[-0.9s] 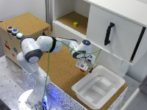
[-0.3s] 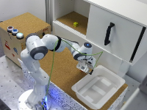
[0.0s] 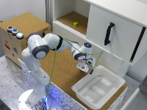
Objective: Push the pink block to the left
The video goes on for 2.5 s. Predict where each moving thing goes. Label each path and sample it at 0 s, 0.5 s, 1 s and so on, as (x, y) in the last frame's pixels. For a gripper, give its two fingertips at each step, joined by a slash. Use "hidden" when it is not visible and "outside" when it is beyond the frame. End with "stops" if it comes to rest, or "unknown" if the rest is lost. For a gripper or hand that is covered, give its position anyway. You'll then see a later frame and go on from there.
pink block: (82, 69) (81, 69) (79, 67) (76, 66) (74, 65) (71, 63)
gripper: (85, 67)/(85, 67) (84, 67)/(84, 67) (82, 65)/(82, 65) (80, 64)/(80, 64) (77, 63)/(77, 63) (74, 61)/(74, 61)

